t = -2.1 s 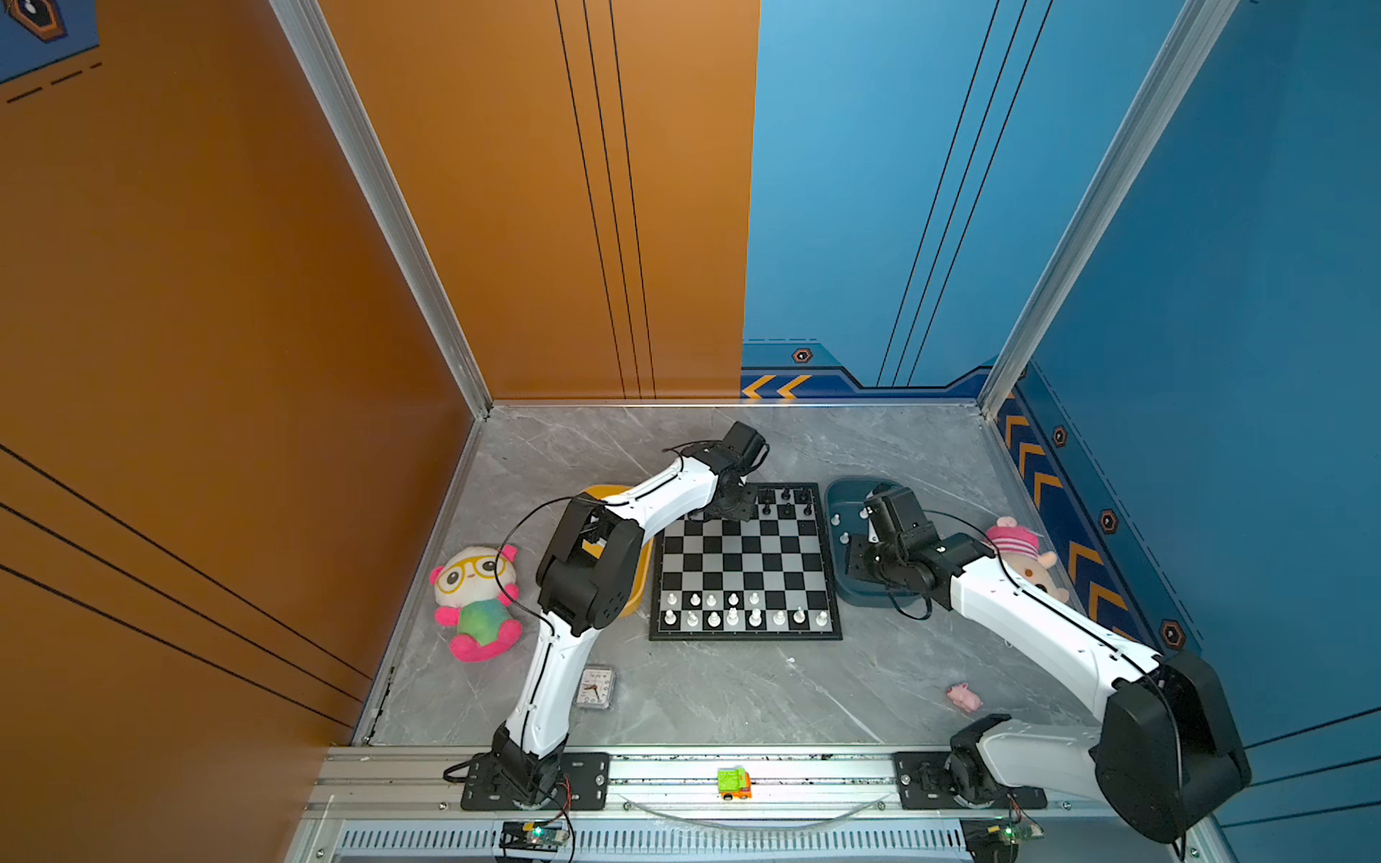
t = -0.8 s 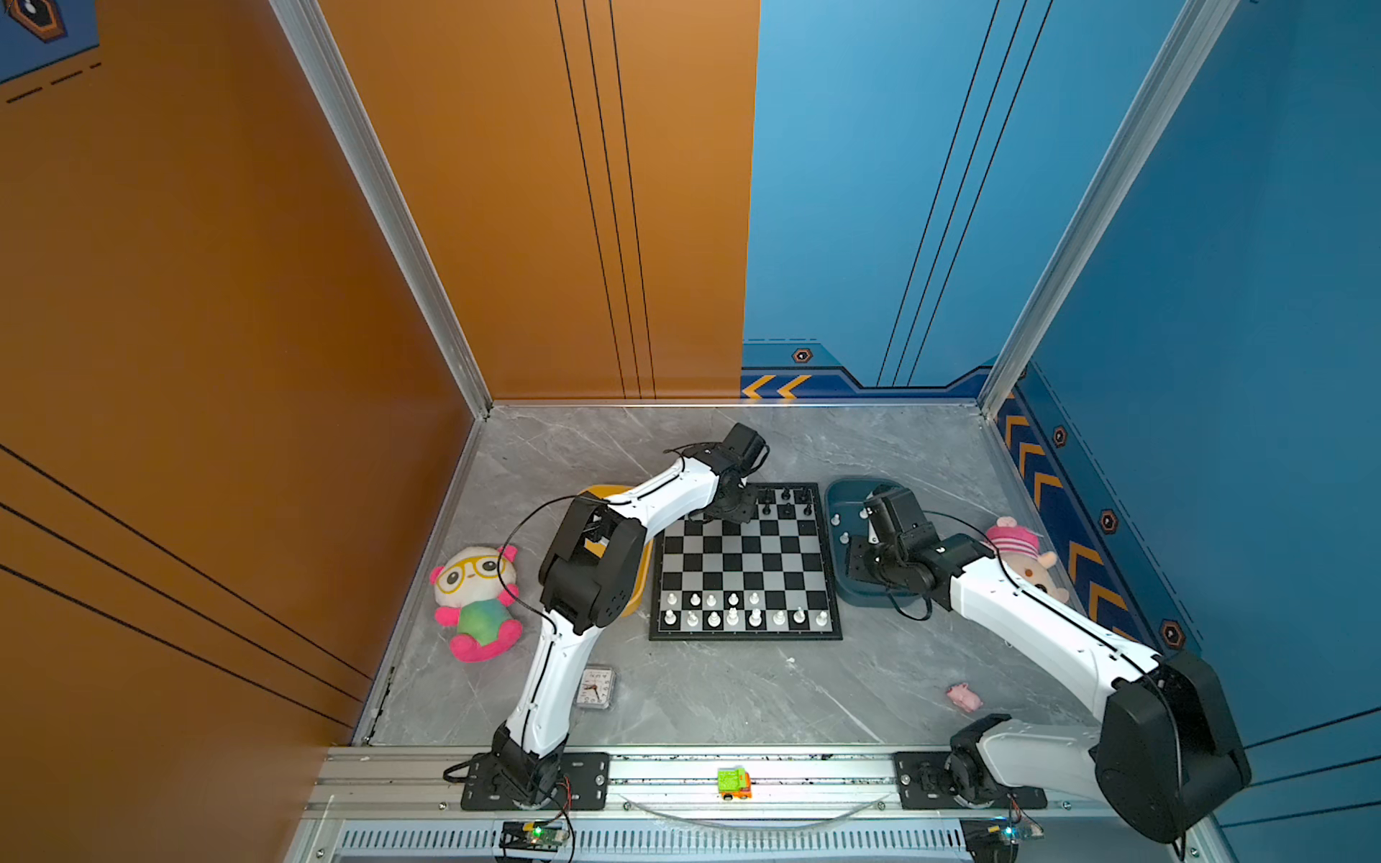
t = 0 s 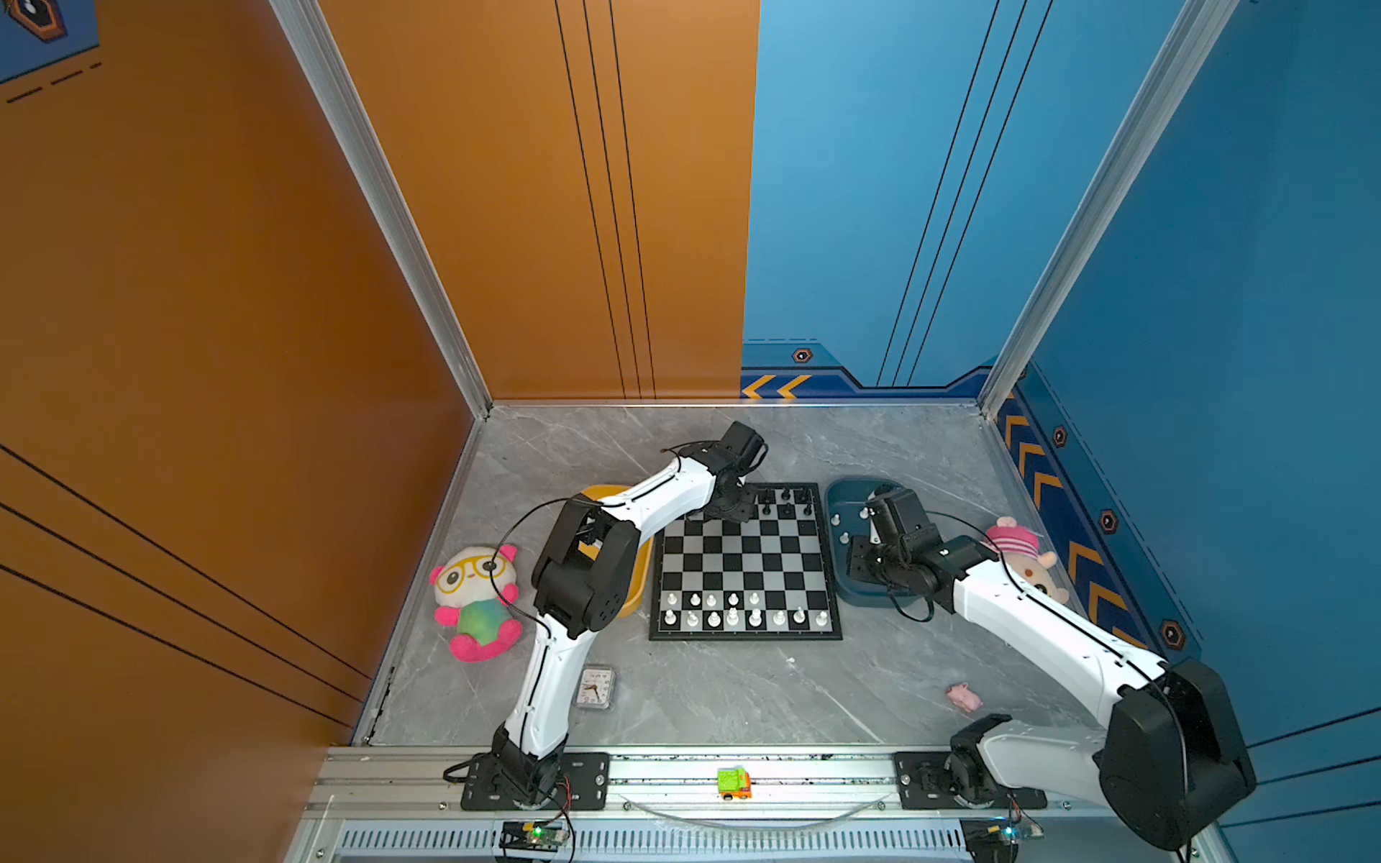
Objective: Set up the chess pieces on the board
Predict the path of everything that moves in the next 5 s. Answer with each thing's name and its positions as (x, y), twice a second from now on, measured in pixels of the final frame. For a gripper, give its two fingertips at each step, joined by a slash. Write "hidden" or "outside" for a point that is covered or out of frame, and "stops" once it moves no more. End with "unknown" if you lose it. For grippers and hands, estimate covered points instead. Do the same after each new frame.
robot's left gripper: (726, 506)/(740, 509) (722, 493)/(736, 497) (692, 479)/(709, 482) (628, 449)/(656, 452) stops
robot's right gripper: (845, 560)/(859, 562) (846, 559)/(860, 561) (848, 554)/(863, 556) (869, 540)/(887, 542) (862, 538)/(876, 539) (842, 535)/(857, 536) (838, 531)/(851, 532) stops

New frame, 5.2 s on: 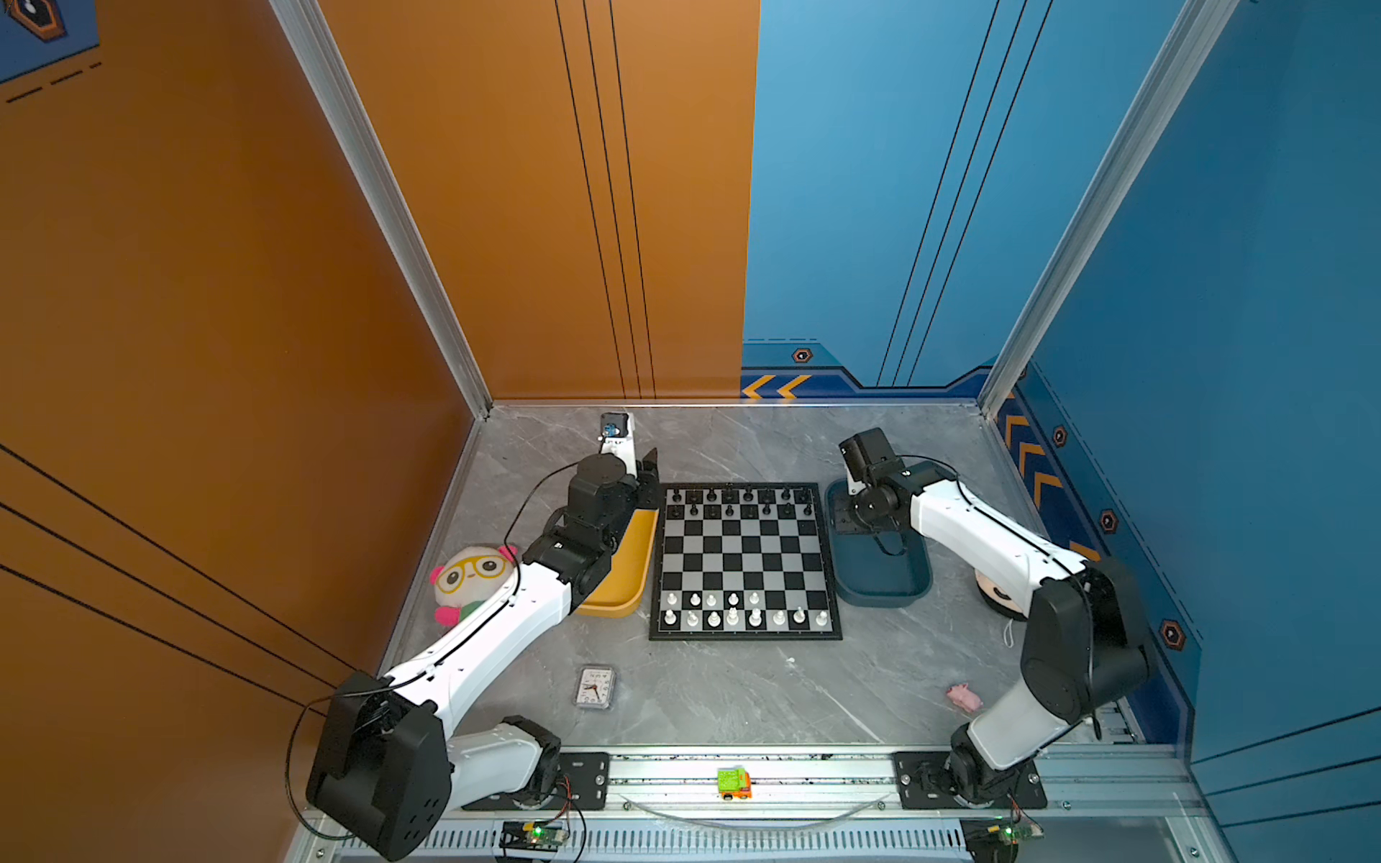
robot's right gripper: (843, 521)/(846, 521) (818, 538)/(821, 537) (783, 581)/(785, 580) (774, 589)/(776, 588) (772, 590)/(774, 589) stops

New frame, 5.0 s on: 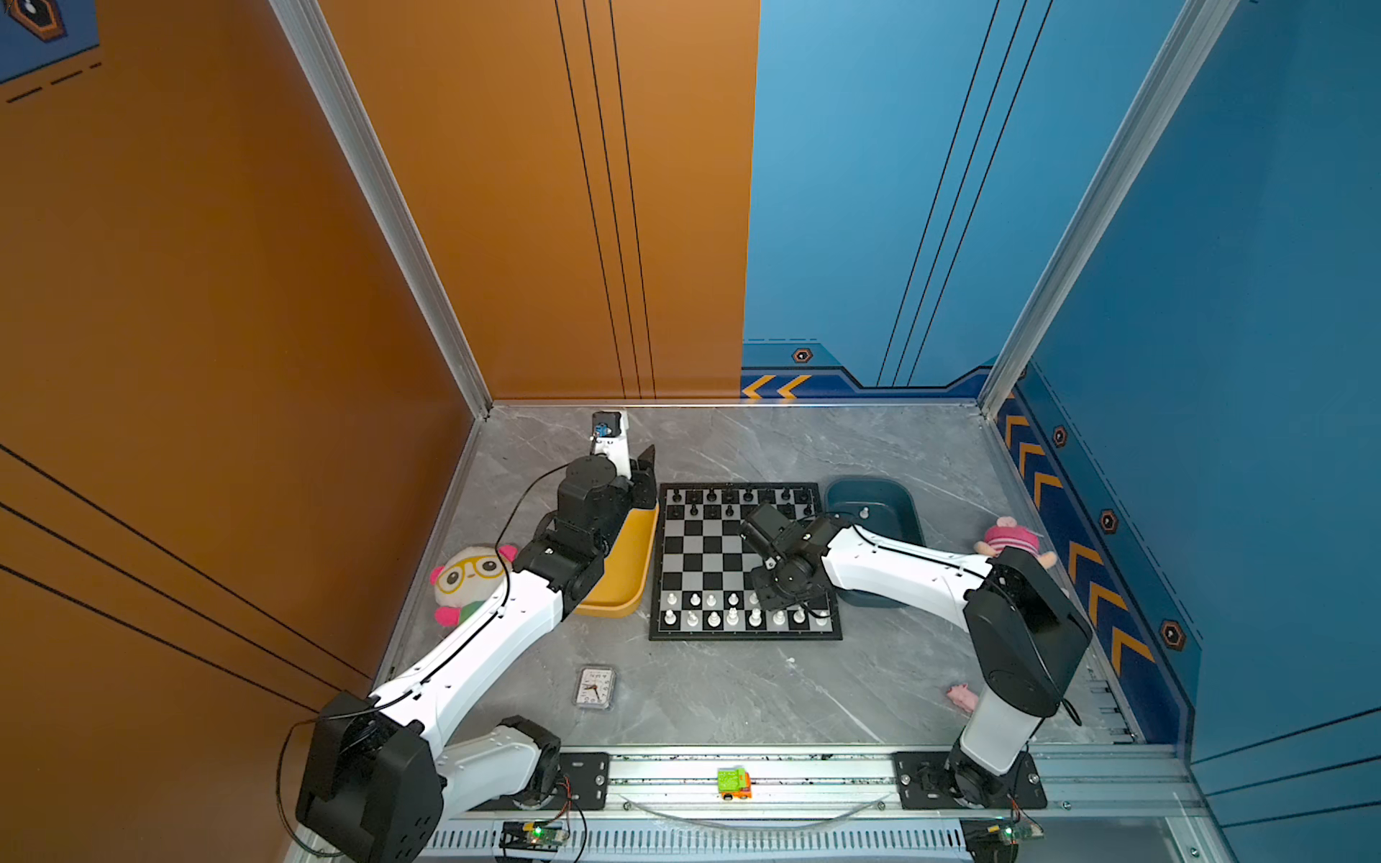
robot's right gripper: (768, 600)/(778, 597) (766, 600)/(780, 596) (772, 574)/(790, 570) (837, 512)/(860, 512) (847, 525)/(864, 526) (831, 513)/(846, 515) stops

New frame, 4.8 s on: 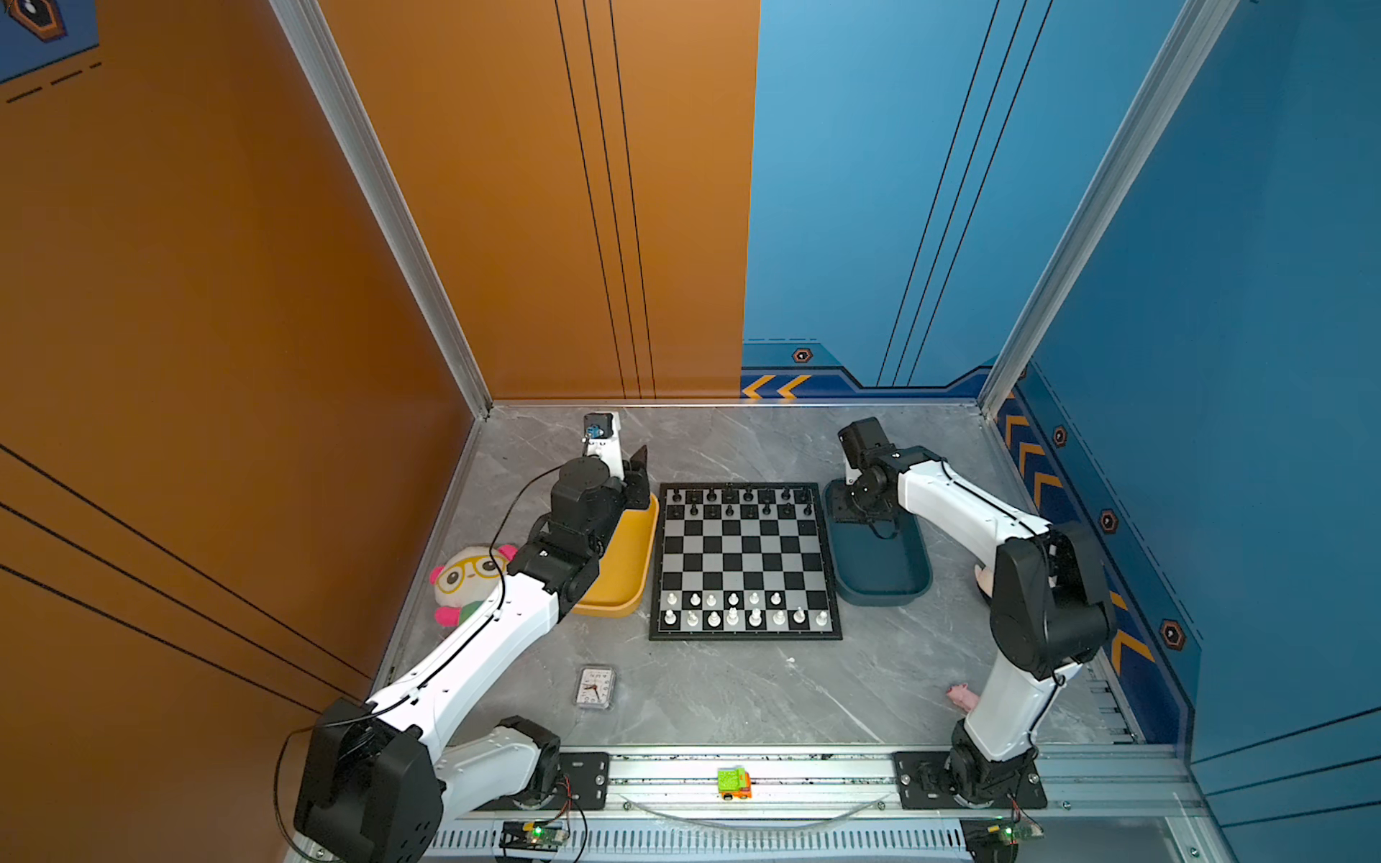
robot's right gripper: (841, 514)/(843, 514) (831, 531)/(833, 531) (809, 566)/(811, 565) (794, 588)/(797, 587) (793, 598)/(796, 597) stops

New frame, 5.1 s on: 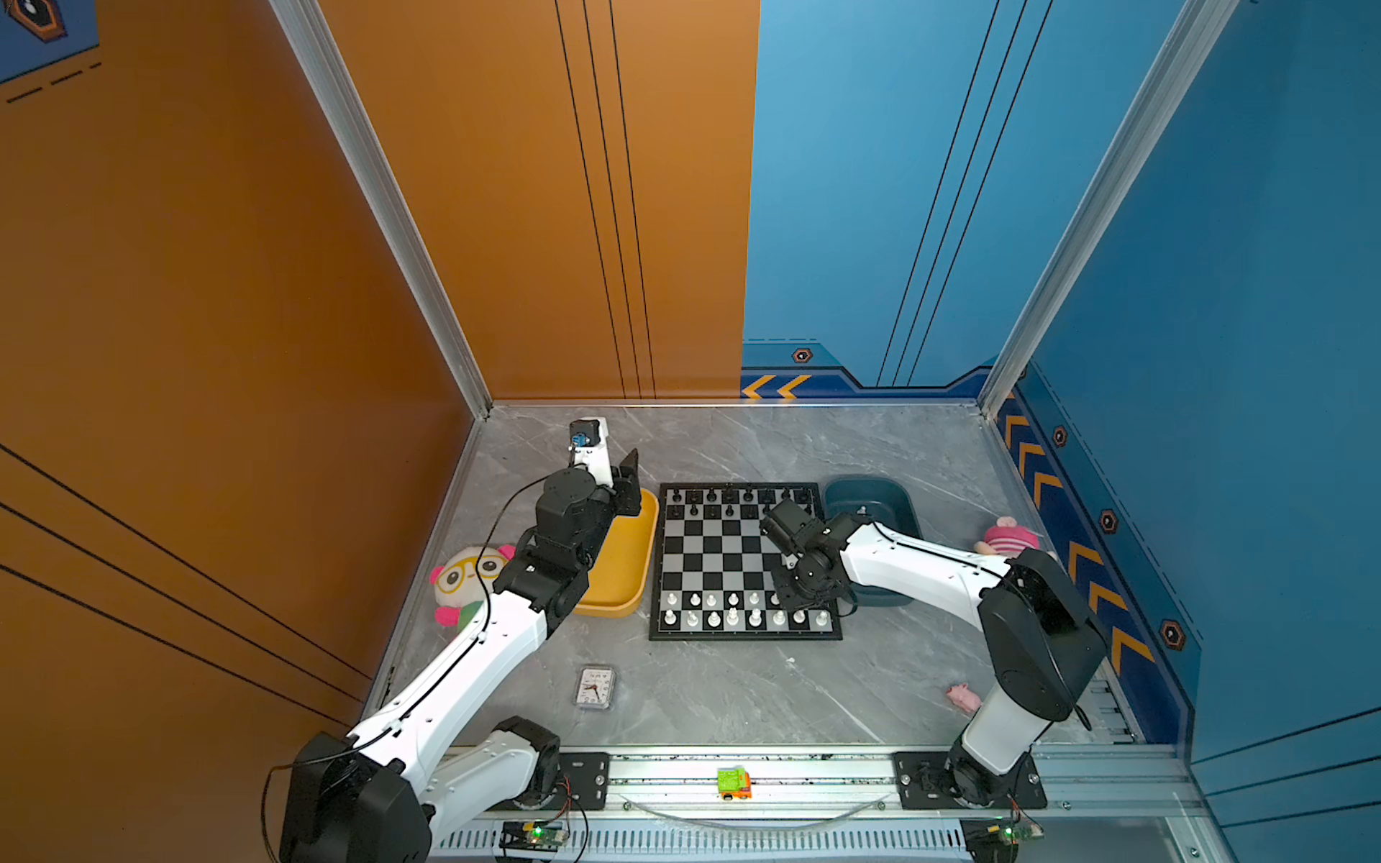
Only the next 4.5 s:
robot's right gripper: (789, 602)/(797, 601) (788, 602)/(801, 600) (816, 552)/(834, 549) (861, 517)/(878, 517) (853, 506)/(869, 507) (855, 506)/(868, 507) (854, 510)/(862, 511) stops

